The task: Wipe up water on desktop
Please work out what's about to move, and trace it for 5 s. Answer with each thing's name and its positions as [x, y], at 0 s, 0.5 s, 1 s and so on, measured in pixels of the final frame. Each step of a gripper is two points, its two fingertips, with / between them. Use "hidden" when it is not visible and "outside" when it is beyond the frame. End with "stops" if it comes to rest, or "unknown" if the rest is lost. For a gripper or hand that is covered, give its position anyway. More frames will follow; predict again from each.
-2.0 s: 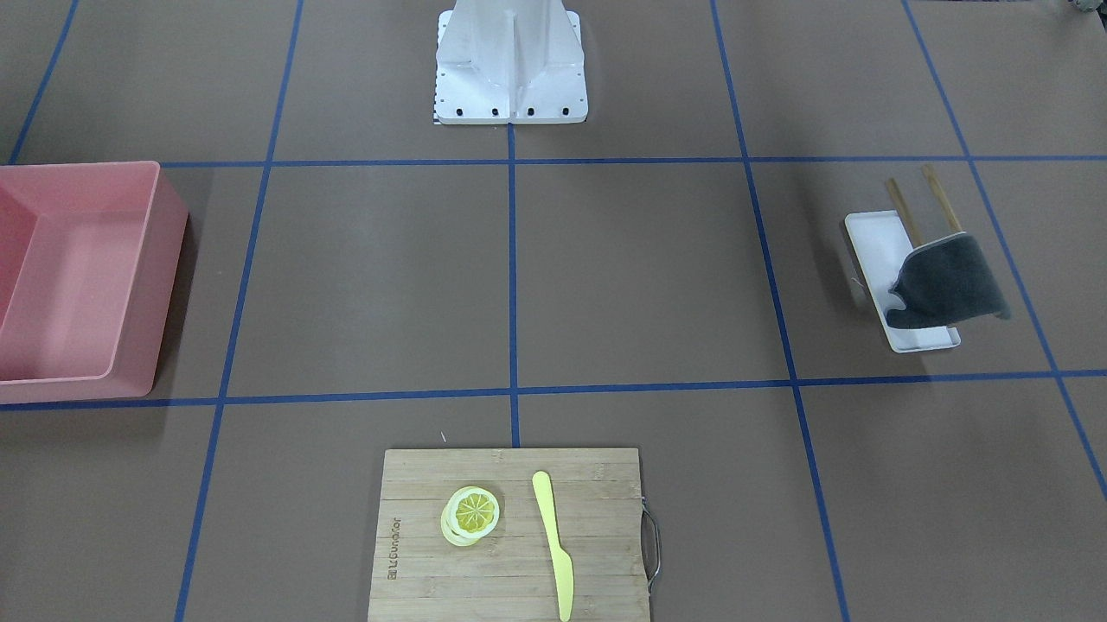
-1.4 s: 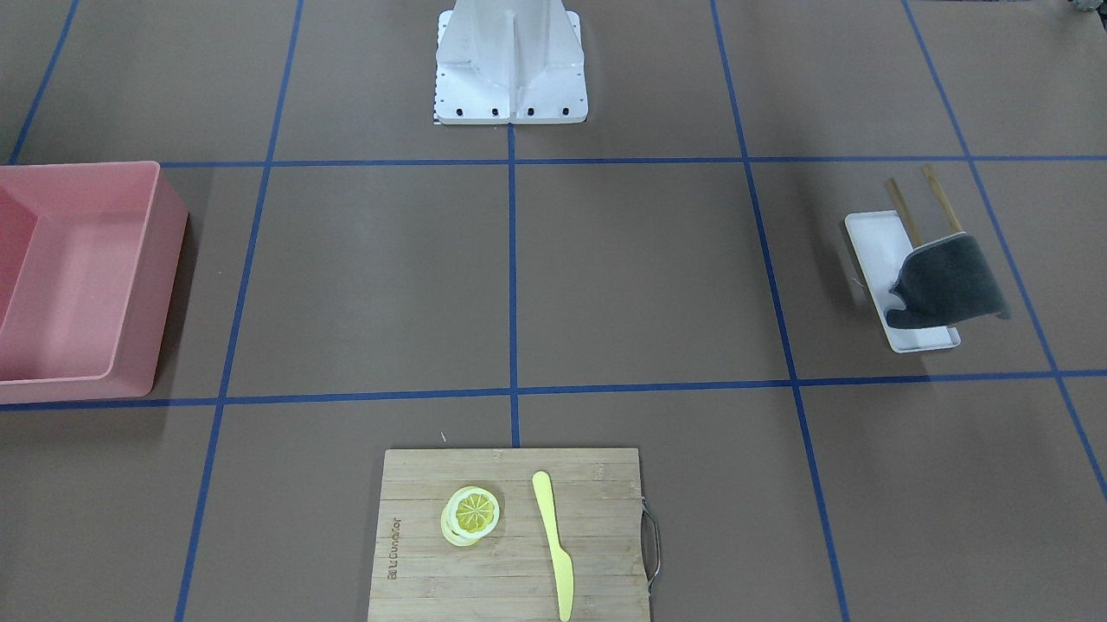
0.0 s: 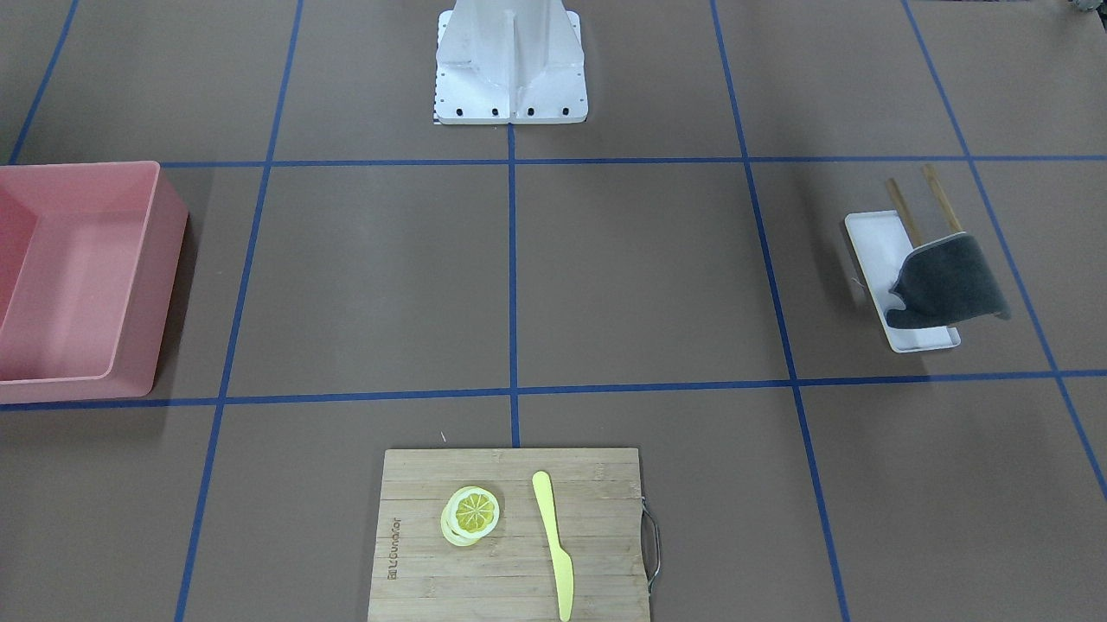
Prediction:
robot's left gripper: outside outside outside outside outside outside outside outside [1069, 277]/[1034, 280] [1028, 277]/[992, 277] [1006, 281]/[981, 281]

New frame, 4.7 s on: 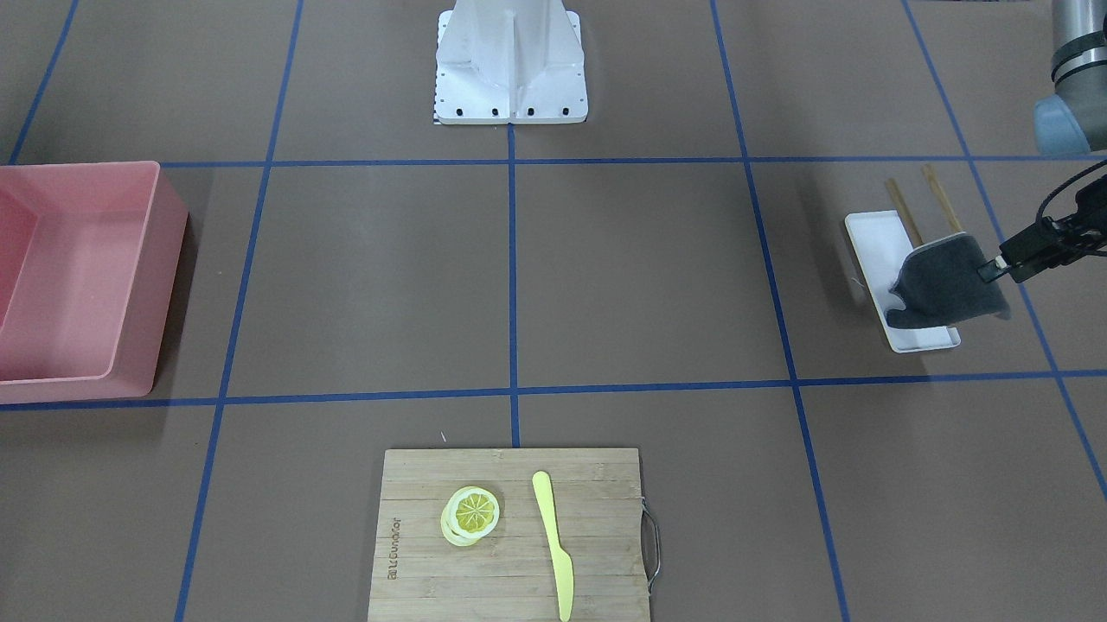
dark grey cloth: [948, 282] [948, 282] [948, 282] [948, 282] [948, 282] [948, 282] [947, 282] [945, 279] [943, 273] [928, 265] [912, 257]
robot's left gripper: [1016, 278]/[983, 277] [1005, 283]/[982, 283] [1003, 284]/[984, 285] [1002, 286]/[984, 286] [1001, 287]/[985, 288] [1000, 289]/[984, 289] [997, 289]/[983, 290] [989, 290]/[988, 290] [973, 273]/[972, 273] [979, 258]/[978, 258] [968, 250]/[968, 250]

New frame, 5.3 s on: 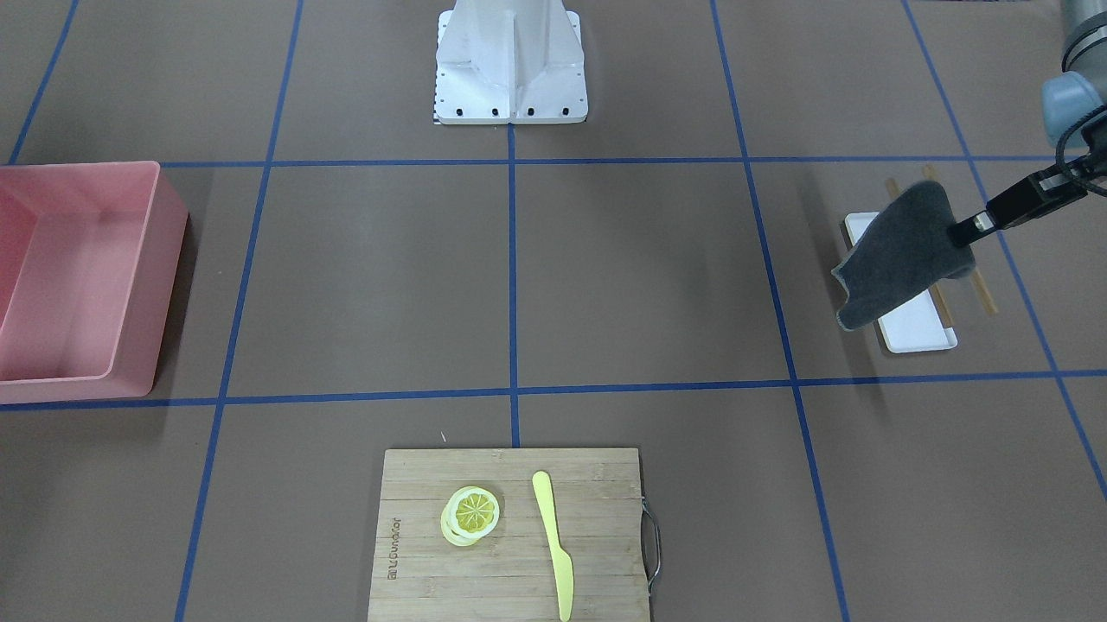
dark grey cloth: [903, 252] [824, 262] [729, 278] [669, 292] [620, 297] [569, 300] [524, 299] [496, 286] [484, 277] [487, 271] [472, 276]
robot's left gripper: [954, 241]/[953, 241] [890, 246]/[889, 246] [762, 266]/[761, 267] [698, 280]/[698, 281] [667, 284]/[667, 284] [614, 291]/[614, 291] [534, 289]/[534, 290] [507, 276]/[507, 277] [500, 256]/[499, 257] stops
robot's right gripper: outside outside [50, 238]/outside [205, 245]/[147, 289] [393, 240]/[345, 280] [452, 222]/[407, 262] [475, 216]/[420, 262] [489, 212]/[436, 258] [488, 218]/[441, 259] [478, 233]/[457, 251] [466, 242]/[465, 243]

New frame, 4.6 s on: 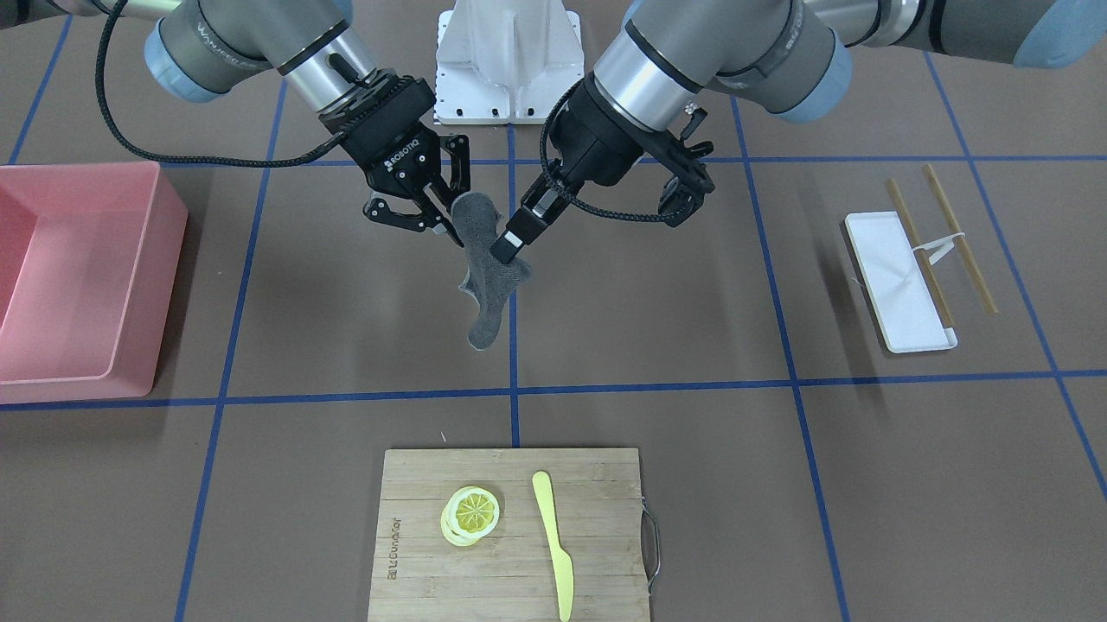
dark grey cloth: [488, 270] [468, 277] [448, 285] [421, 295] [346, 322] [280, 345] [279, 344] [278, 343] [286, 333] [325, 297] [380, 254]
robot's left gripper: [500, 255]/[500, 256] [500, 256]/[499, 257] [517, 240]/[495, 267] [588, 250]/[555, 276] [711, 271]/[651, 272] [862, 295]/[788, 291] [1021, 305]/[943, 308] outside/[1062, 286] outside/[1105, 288] outside outside
robot's right gripper: [476, 236]/[461, 248] [466, 242]/[464, 243] [461, 245]/[460, 246] [419, 262]/[418, 263] [341, 287]/[339, 288] [268, 313]/[266, 313] [245, 328]/[244, 328] [248, 314]/[247, 315] [283, 295]/[281, 296] [342, 259]/[341, 260] [400, 208]/[399, 209]

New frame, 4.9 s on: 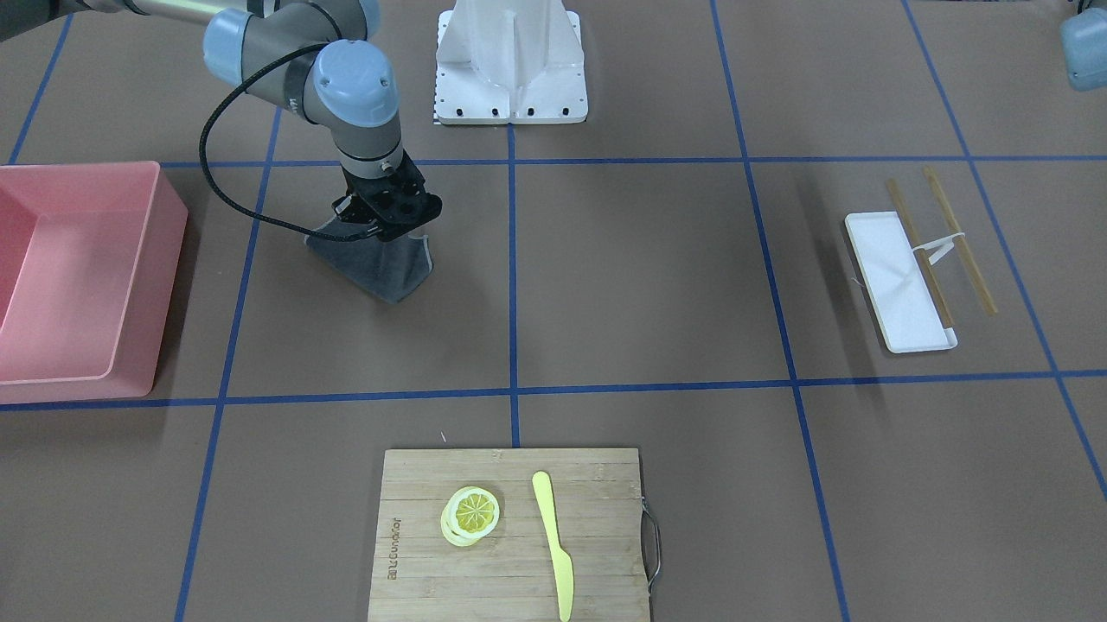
dark grey cloth: [372, 257] [407, 244] [441, 230] [418, 255] [370, 296] [328, 333] [319, 341] [352, 308] [404, 255] [422, 240] [386, 283]
robot's right gripper: [389, 221]/[388, 222] [432, 178]/[431, 179] [441, 175]/[440, 176] [415, 241]/[414, 242] [352, 292]/[351, 293] [285, 328]/[284, 329] [276, 330]/[275, 330] [349, 268]/[347, 269] [418, 194]/[417, 194] [408, 213]/[407, 213] [342, 281]/[340, 282]

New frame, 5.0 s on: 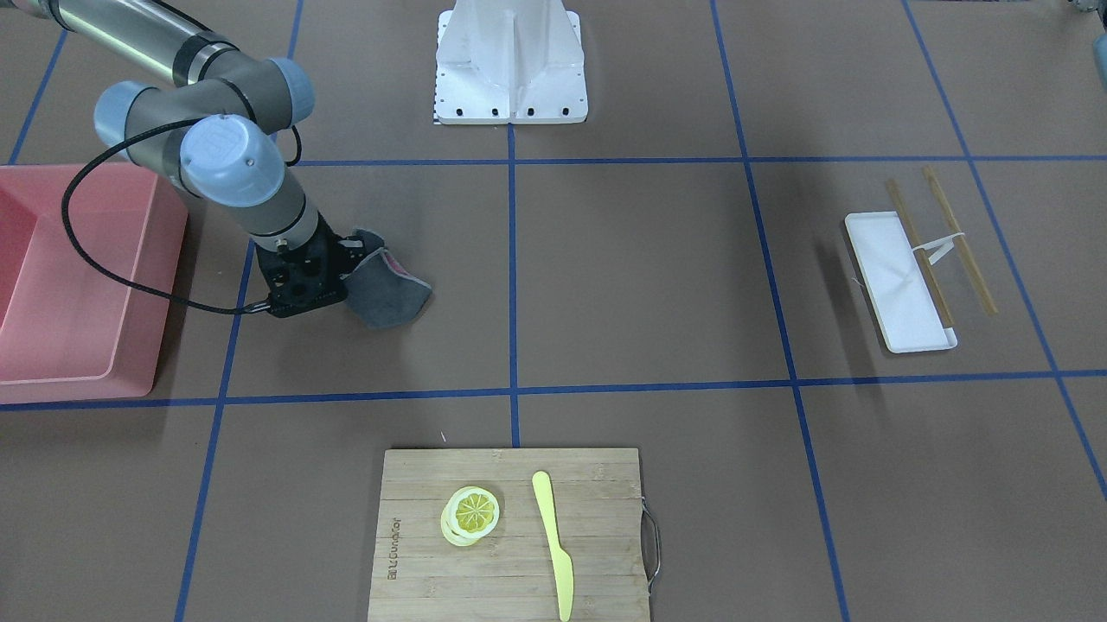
dark grey cloth: [384, 285] [304, 329] [224, 372] [148, 363] [72, 331] stops
robot's right gripper: [339, 284]/[337, 284] [263, 334]/[262, 334] [187, 356]/[185, 356] [145, 325]/[143, 325] [49, 285]/[47, 285] outside outside outside outside outside outside

